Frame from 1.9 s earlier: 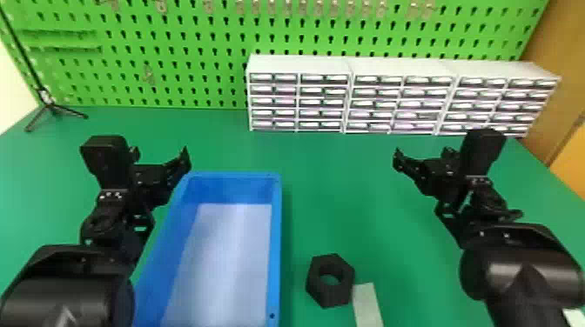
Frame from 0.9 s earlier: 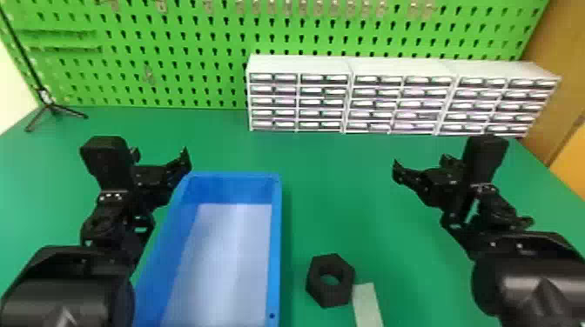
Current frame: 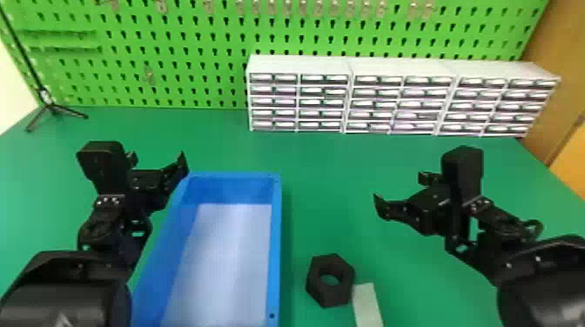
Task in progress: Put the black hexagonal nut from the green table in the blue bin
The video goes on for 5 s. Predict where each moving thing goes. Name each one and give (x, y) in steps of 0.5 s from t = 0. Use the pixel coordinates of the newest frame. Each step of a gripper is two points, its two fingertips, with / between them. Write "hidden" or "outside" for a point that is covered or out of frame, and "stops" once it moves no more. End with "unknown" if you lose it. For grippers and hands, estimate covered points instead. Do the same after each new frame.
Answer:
robot's right gripper: (374, 195)/(415, 176) (353, 222)/(386, 192) (345, 239)/(371, 202) (363, 264)/(378, 220) (375, 267)/(381, 220) (379, 273)/(382, 225) (380, 275)/(382, 227) (380, 273)/(383, 225) (380, 273)/(383, 225) (376, 272)/(380, 224) (361, 262)/(368, 216)

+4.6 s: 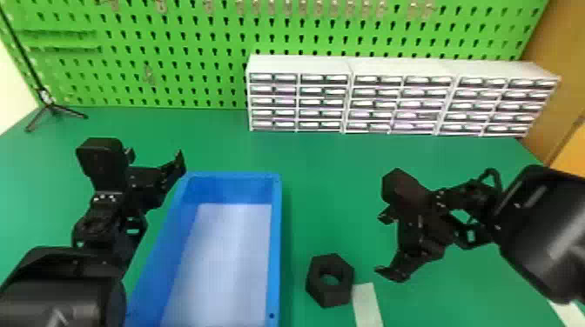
black hexagonal nut: (330, 280) (330, 280) (330, 280) (330, 280) (330, 280) (329, 278) (331, 273) (335, 265) (333, 249) (329, 230) (298, 213)
robot's right gripper: (374, 270)/(378, 223) (356, 260)/(363, 215) (331, 253)/(340, 211) (322, 263)/(331, 223) (325, 270)/(333, 232) (327, 271)/(333, 236) (329, 258)/(330, 249) (333, 256)/(334, 247) (336, 243)/(338, 235) (330, 223)/(332, 217) (293, 203)/(296, 197)

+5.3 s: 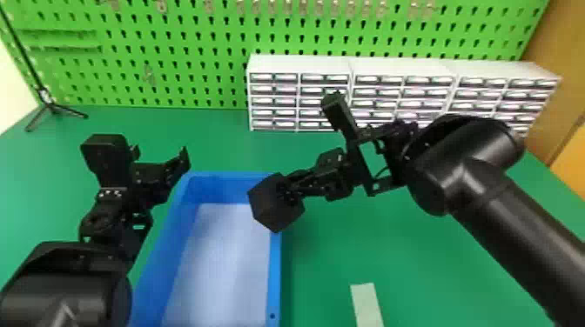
black hexagonal nut: (276, 203) (247, 199) (219, 211) (207, 243) (214, 247) (218, 240) (213, 215) stops
robot's left gripper: (137, 146)/(182, 147) (136, 147)/(181, 148) (129, 143)/(174, 143) (130, 142)/(175, 143) (130, 141)/(175, 142) (129, 142)/(175, 142) (129, 143)/(174, 142) (128, 142)/(174, 142) (124, 142)/(170, 141) stops
robot's right gripper: (273, 195)/(276, 189) (244, 191)/(247, 184) (217, 201)/(221, 193) (206, 232)/(208, 223) (213, 231)/(214, 221) (220, 231)/(225, 203) (228, 235)/(235, 189) (234, 225)/(244, 180) (255, 193)/(273, 157) (290, 168)/(313, 142) (331, 158)/(359, 140)

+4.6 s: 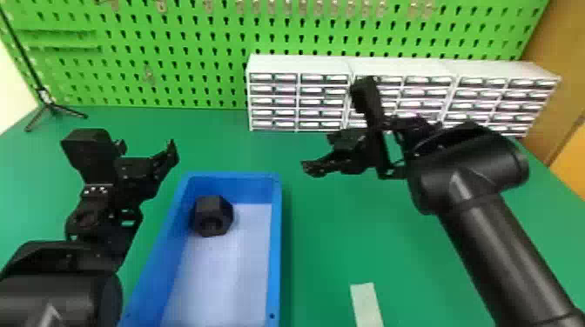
robot's left gripper: (123, 141)/(169, 140) (121, 140)/(168, 139) (123, 139)/(169, 138) (124, 140)/(170, 139) (130, 143)/(176, 142) (134, 142)/(179, 141) (134, 142)/(180, 141) (134, 143)/(180, 143) (134, 145)/(180, 145) (135, 148)/(180, 147) (135, 150)/(180, 150)
robot's right gripper: (301, 164)/(326, 140) (335, 156)/(364, 140) (358, 142)/(395, 135) (370, 144)/(410, 140) (381, 153)/(424, 152) (380, 156)/(424, 155) (381, 158)/(426, 157) (381, 158)/(426, 157) (385, 154)/(431, 152) stops

